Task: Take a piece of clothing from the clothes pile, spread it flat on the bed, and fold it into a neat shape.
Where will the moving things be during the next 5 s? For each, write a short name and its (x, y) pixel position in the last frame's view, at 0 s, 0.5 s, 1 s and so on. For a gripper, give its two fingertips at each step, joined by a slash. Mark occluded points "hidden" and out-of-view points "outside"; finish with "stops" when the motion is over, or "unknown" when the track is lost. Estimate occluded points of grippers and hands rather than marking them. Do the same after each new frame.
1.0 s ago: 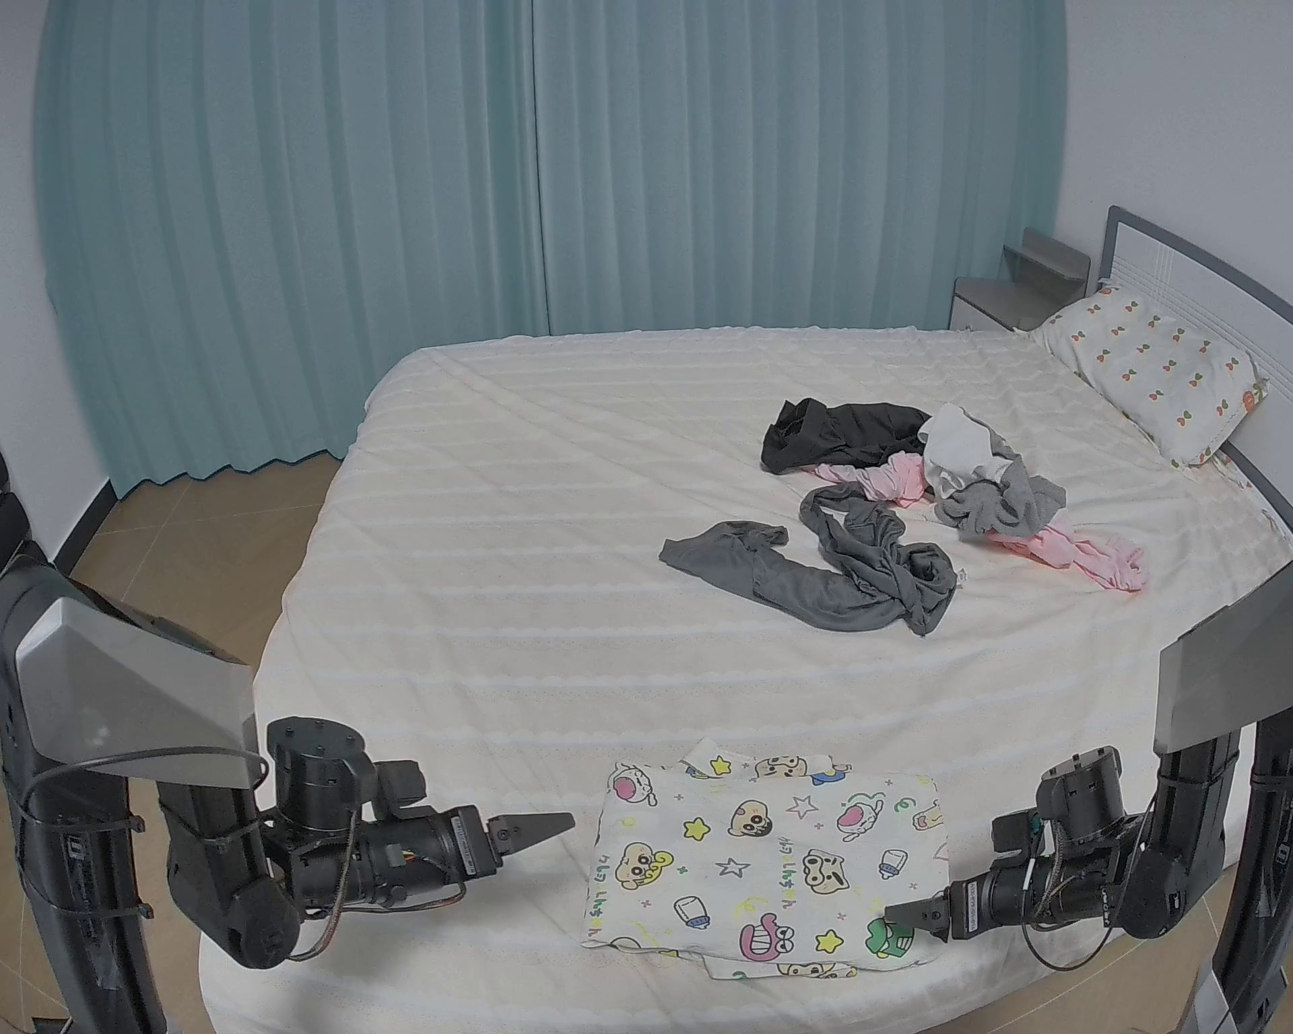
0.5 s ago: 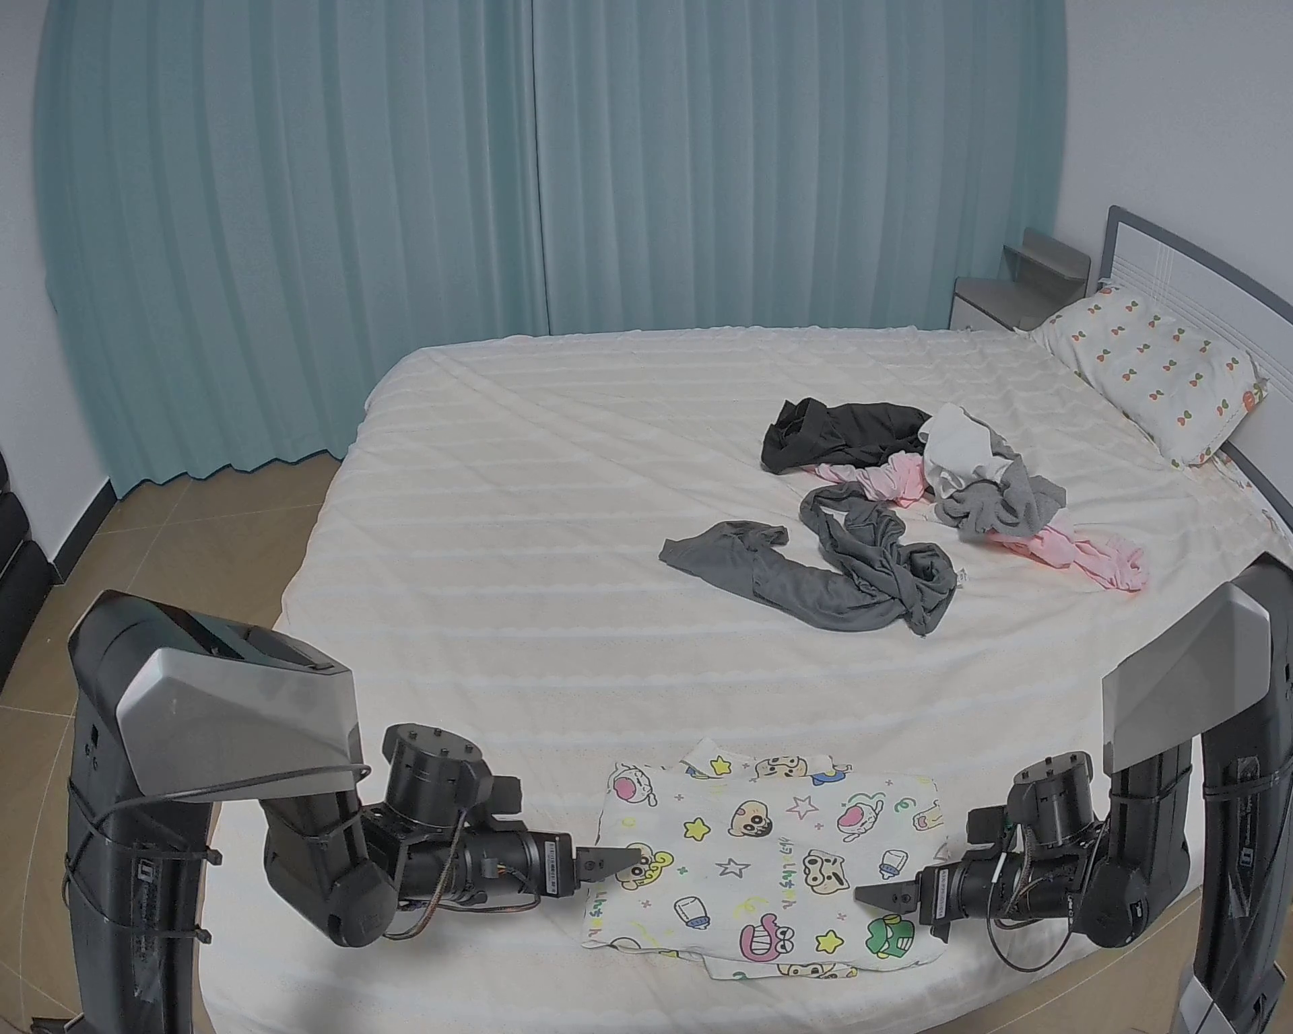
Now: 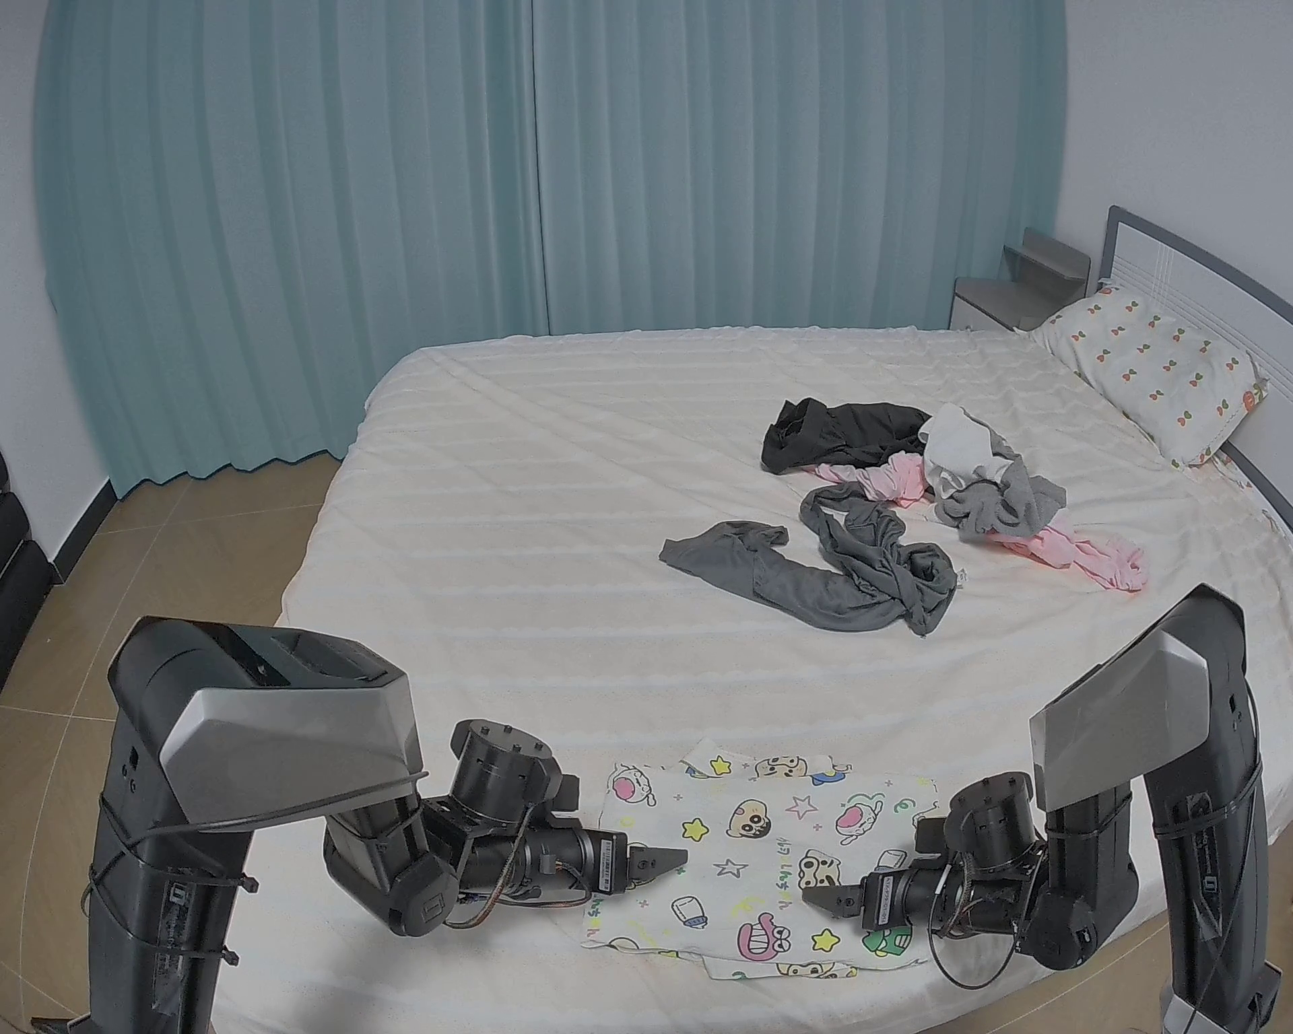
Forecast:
robot's left gripper: (602, 845)/(683, 855) (659, 853)/(666, 854) (647, 852)/(654, 852) (653, 859)/(661, 859) (659, 863)/(666, 863) (661, 857)/(668, 858) (651, 855)/(658, 855) (592, 864)/(681, 868) (555, 894)/(644, 911) (559, 826)/(644, 812) (576, 812)/(661, 796)
robot's right gripper: (807, 889)/(880, 880) (830, 877)/(837, 877) (837, 871)/(842, 871) (845, 863)/(849, 863) (859, 846)/(863, 847) (865, 831)/(869, 831) (866, 830)/(870, 830) (853, 873)/(922, 864) (888, 938)/(961, 904) (917, 839)/(990, 807) (882, 753)/(948, 761)

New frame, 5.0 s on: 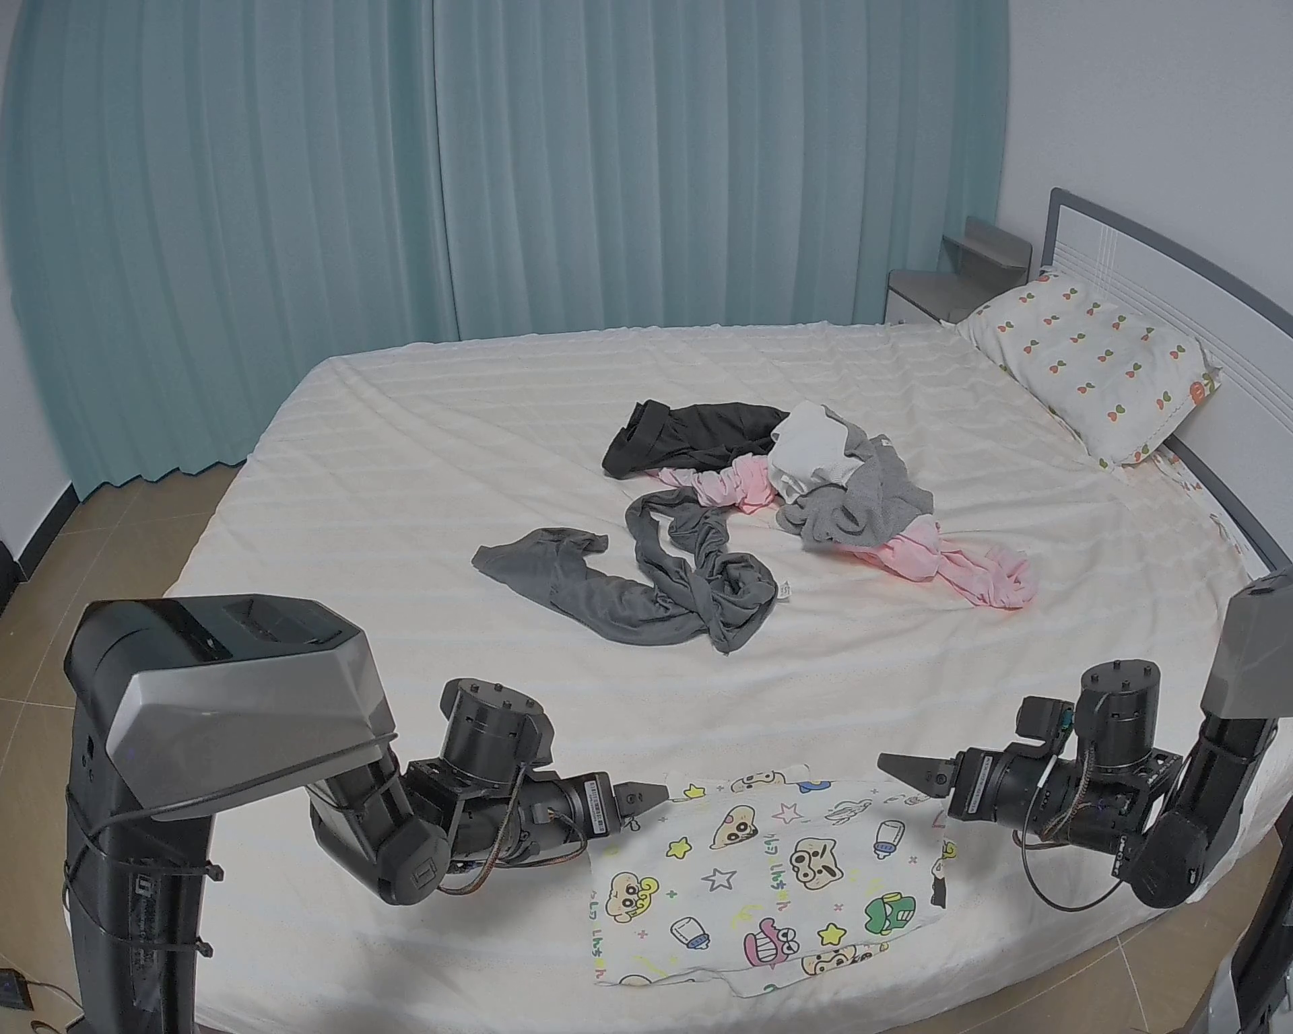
robot's left gripper: (576, 812)/(661, 796) (593, 831)/(671, 820) (633, 792)/(638, 791) (625, 784)/(630, 783) (578, 796)/(662, 775) (518, 766)/(599, 736) (418, 665)/(502, 623) (294, 672)/(378, 637) (159, 767)/(242, 764) (59, 849)/(134, 874) (54, 853)/(138, 899)
robot's right gripper: (882, 753)/(948, 761) (877, 778)/(942, 786) (878, 779)/(943, 788) (861, 780)/(924, 793) (832, 810)/(898, 819) (865, 801)/(934, 809) (975, 685)/(1039, 699) (1102, 715)/(1162, 714) (1215, 805)/(1272, 789) (1209, 875)/(1270, 823) (1212, 876)/(1286, 823)

